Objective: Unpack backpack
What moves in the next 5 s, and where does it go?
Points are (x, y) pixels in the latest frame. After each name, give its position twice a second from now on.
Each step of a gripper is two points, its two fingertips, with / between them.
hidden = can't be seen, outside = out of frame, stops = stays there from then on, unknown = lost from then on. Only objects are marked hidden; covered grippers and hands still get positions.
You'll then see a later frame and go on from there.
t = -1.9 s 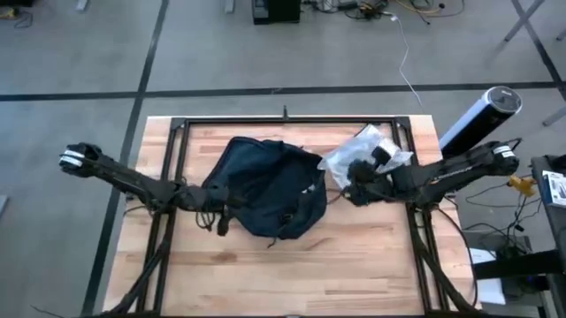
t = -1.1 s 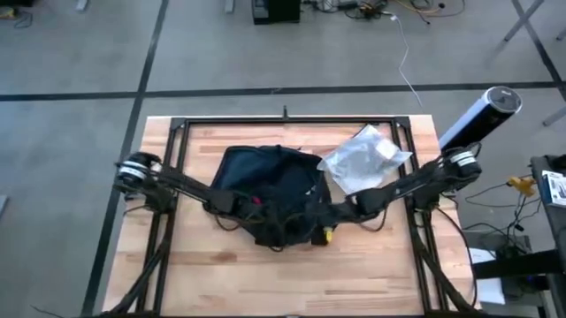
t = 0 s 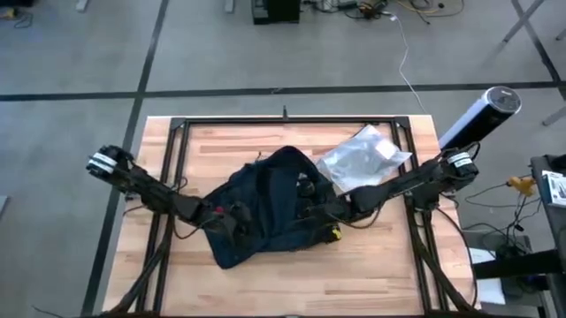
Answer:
navy blue backpack: (272, 208) (272, 208) (271, 204) (268, 199) (264, 194) (263, 192) (261, 191) (241, 181) stops
translucent white zipper pouch: (363, 160) (363, 160) (363, 160) (363, 160) (363, 161) (363, 161) (363, 161) (360, 158) (358, 154) (335, 162) (311, 170)
black wired headphones: hidden hidden hidden hidden (342, 222) (347, 228) (348, 234) (348, 232) (347, 222) stops
left gripper: (255, 241)/(256, 236) (249, 239)/(251, 234) (248, 236)/(250, 231) (243, 227)/(245, 222) (237, 214)/(238, 210) (245, 231)/(248, 216) (244, 252)/(255, 237) (232, 244)/(241, 226) (225, 254)/(239, 237) (229, 247)/(242, 230) (233, 241)/(245, 223)
right gripper: (293, 218)/(291, 203) (291, 205)/(291, 191) (292, 201)/(293, 193) (305, 206)/(307, 202) (327, 218)/(330, 214) (335, 228)/(339, 223) (339, 235)/(342, 227) (338, 234)/(346, 225) (336, 193)/(336, 178) (335, 170)/(335, 161) (333, 148)/(334, 145)

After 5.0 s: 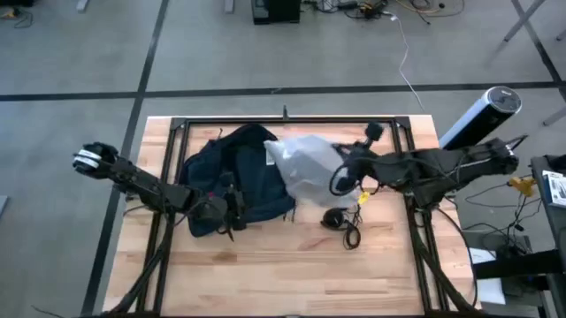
translucent white zipper pouch: (311, 170) (331, 167) (340, 166) (340, 164) (338, 162) (332, 160) (328, 153) (331, 173) (315, 179) (319, 198) (320, 200)
left gripper: (233, 241)/(245, 223) (232, 243)/(244, 224) (232, 243)/(244, 224) (235, 244)/(245, 225) (238, 245)/(247, 227) (240, 246)/(248, 227) (236, 246)/(249, 227) (247, 238)/(256, 217) (272, 216)/(272, 193) (283, 186)/(282, 168) (294, 188)/(298, 172)
right gripper: (333, 148)/(334, 145) (326, 151)/(328, 147) (334, 160)/(342, 148) (337, 177)/(344, 163) (337, 196)/(341, 182) (335, 200)/(337, 193) (346, 171)/(347, 167) (346, 156)/(347, 153) (333, 176)/(334, 173) (334, 196)/(335, 193) (333, 200)/(333, 197)

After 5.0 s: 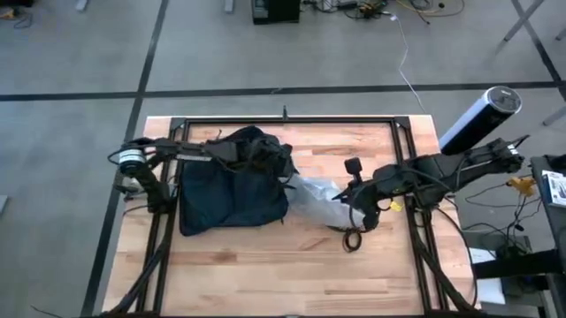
navy blue backpack: (234, 181) (230, 182) (228, 182) (227, 182) (227, 181) (226, 180) (225, 180) (226, 179) (226, 174) (227, 170) (228, 170)
translucent white zipper pouch: (320, 200) (318, 205) (314, 205) (312, 193) (312, 190) (311, 187) (311, 186) (312, 185) (313, 181) (311, 177) (298, 178)
left gripper: (294, 188)/(298, 172) (285, 187)/(288, 179) (276, 184)/(277, 181) (273, 179)/(273, 178) (275, 172)/(275, 170) (275, 174)/(274, 164) (268, 213)/(261, 202) (280, 215)/(272, 210) (283, 204)/(276, 201) (280, 192)/(276, 189) (272, 170)/(270, 167)
right gripper: (333, 200)/(333, 197) (347, 202)/(345, 189) (354, 200)/(351, 186) (352, 181)/(354, 164) (350, 179)/(353, 158) (351, 174)/(356, 154) (347, 178)/(352, 163) (344, 179)/(348, 166) (342, 183)/(346, 169) (338, 193)/(342, 179) (322, 220)/(326, 212)

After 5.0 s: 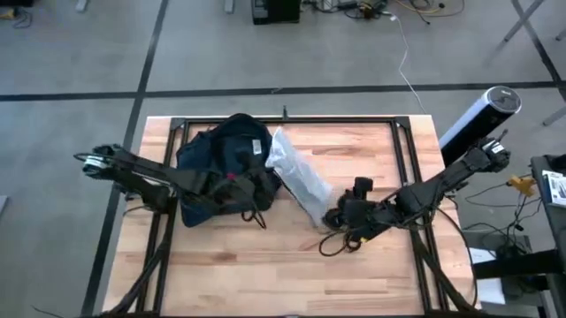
translucent white zipper pouch: (298, 178) (285, 171) (285, 164) (294, 158) (287, 166) (298, 177) (302, 181) (306, 185) stops
black wired headphones: (343, 223) (346, 220) (347, 218) (347, 218) (347, 218) (351, 221) stops
left gripper: (272, 170)/(270, 167) (276, 162)/(274, 158) (284, 158)/(283, 155) (296, 158)/(294, 155) (289, 162)/(288, 158) (283, 158)/(282, 155) (281, 166)/(281, 162) (302, 182)/(305, 173) (320, 198)/(327, 182) (319, 192)/(323, 184) (315, 185)/(317, 181)
right gripper: (322, 220)/(326, 212) (300, 223)/(305, 210) (292, 221)/(298, 205) (293, 215)/(299, 199) (303, 204)/(306, 199) (324, 192)/(325, 188) (333, 189)/(334, 187) (337, 194)/(339, 191) (337, 195)/(339, 193) (339, 195)/(341, 193) (346, 194)/(348, 189)

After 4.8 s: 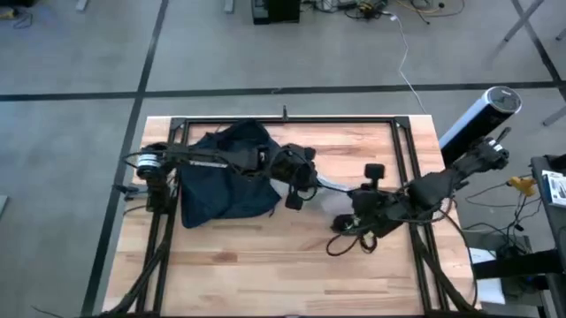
translucent white zipper pouch: (310, 189) (304, 188) (298, 188) (299, 188) (300, 190) (301, 192) (302, 193) (302, 193) (302, 192) (303, 192) (313, 195)
left gripper: (317, 186)/(319, 183) (312, 182)/(313, 179) (307, 178)/(309, 176) (309, 179)/(311, 176) (317, 195)/(323, 184) (325, 199)/(333, 187) (327, 198)/(334, 188) (329, 196)/(334, 190) (329, 195)/(333, 190) (328, 194)/(330, 191) (313, 178)/(314, 175)
right gripper: (347, 193)/(348, 191) (344, 196)/(347, 186) (339, 197)/(342, 183) (332, 193)/(334, 188) (327, 195)/(329, 193) (326, 195)/(328, 193) (326, 195)/(328, 193) (326, 195)/(327, 193) (326, 195)/(328, 192) (327, 194)/(329, 192) (335, 194)/(337, 191)

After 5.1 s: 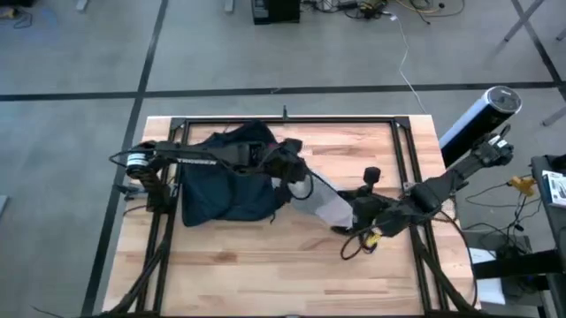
translucent white zipper pouch: (316, 195) (314, 186) (319, 159) (322, 181) (322, 181) (322, 182) (324, 184) (324, 183) (321, 183) (317, 179) (319, 186)
left gripper: (309, 174)/(310, 171) (288, 163)/(289, 161) (268, 143)/(268, 140) (269, 189)/(269, 170) (277, 183)/(277, 175) (280, 183)/(280, 179) (284, 183)/(284, 180) (290, 185)/(290, 182) (290, 193)/(290, 189) (288, 197)/(288, 194) (288, 197)/(288, 194)
right gripper: (337, 193)/(339, 191) (347, 181)/(348, 178) (366, 157)/(368, 155) (354, 189)/(358, 185) (334, 196)/(345, 186) (309, 194)/(316, 182) (295, 190)/(299, 179) (298, 189)/(302, 179) (303, 188)/(308, 180) stops

